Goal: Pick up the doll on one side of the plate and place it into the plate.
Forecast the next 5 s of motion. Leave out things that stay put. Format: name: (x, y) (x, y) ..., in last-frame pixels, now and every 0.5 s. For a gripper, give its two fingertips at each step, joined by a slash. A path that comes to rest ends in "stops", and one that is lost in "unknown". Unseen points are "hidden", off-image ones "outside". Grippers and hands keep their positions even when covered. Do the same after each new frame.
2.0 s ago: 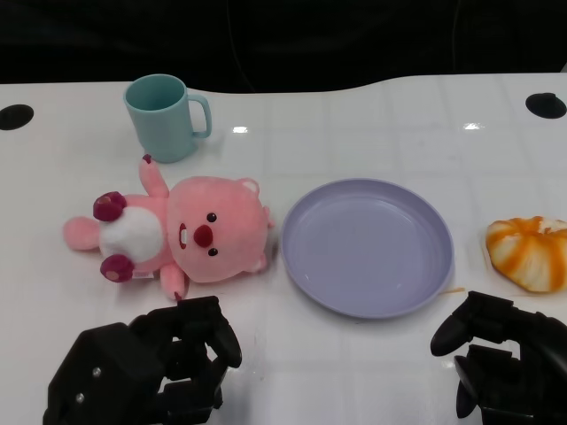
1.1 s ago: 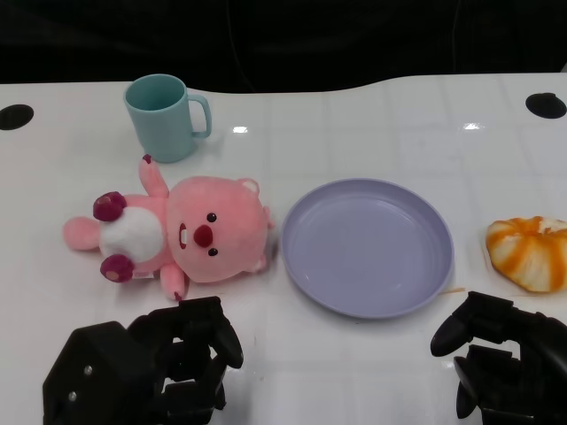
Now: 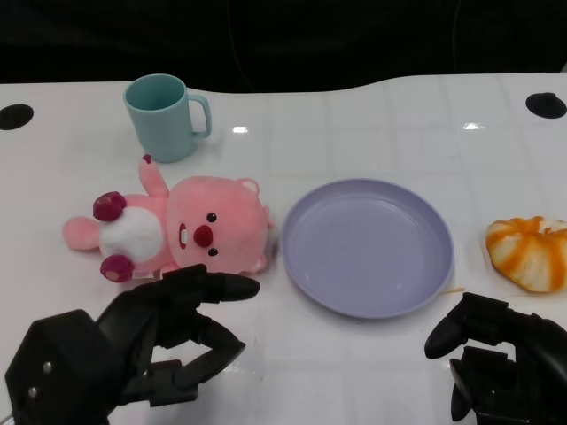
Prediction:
left gripper: (244, 345)/(259, 288) (237, 348)/(247, 252) (214, 327)/(228, 222) (186, 301)/(206, 189) (167, 281)/(188, 169) (153, 272)/(174, 175) (147, 265)/(171, 181) (149, 253)/(174, 180) (147, 251)/(168, 185) (148, 254)/(163, 192) (147, 254)/(160, 192)
right gripper: (456, 420)/(429, 357) (455, 421)/(429, 358) (456, 422)/(429, 359) (457, 423)/(429, 361) (457, 423)/(430, 364) (458, 423)/(430, 365) (459, 423)/(430, 368) (459, 423)/(430, 370) (459, 423)/(431, 373) stops

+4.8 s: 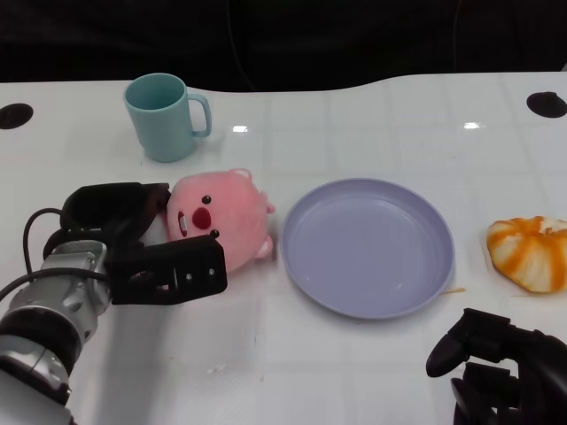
pink plush doll: (180, 228) (173, 223) (166, 219) (159, 214) (205, 207) (250, 200) (313, 195) (356, 191) (373, 207) (371, 222) (369, 226)
left gripper: (149, 256)/(162, 196) (144, 251)/(156, 186) (139, 246)/(149, 176) (134, 242)/(143, 166) (180, 234)/(192, 157) (226, 226)/(242, 147) (288, 220)/(307, 141) (329, 216)/(348, 139) (338, 231)/(364, 157) (332, 243)/(369, 149) (325, 242)/(366, 130)

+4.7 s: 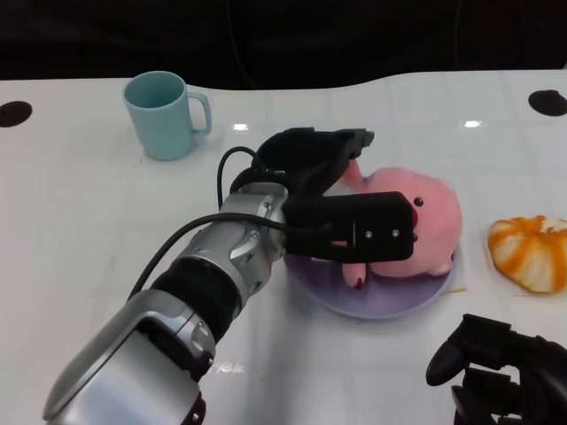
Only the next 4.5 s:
left gripper: (330, 243)/(372, 135) (322, 240)/(362, 127) (314, 237)/(353, 119) (317, 248)/(345, 138) (294, 241)/(330, 192) (261, 270)/(291, 281) (239, 312)/(258, 328) (229, 355)/(243, 361) (227, 382)/(240, 383) (226, 386)/(239, 387)

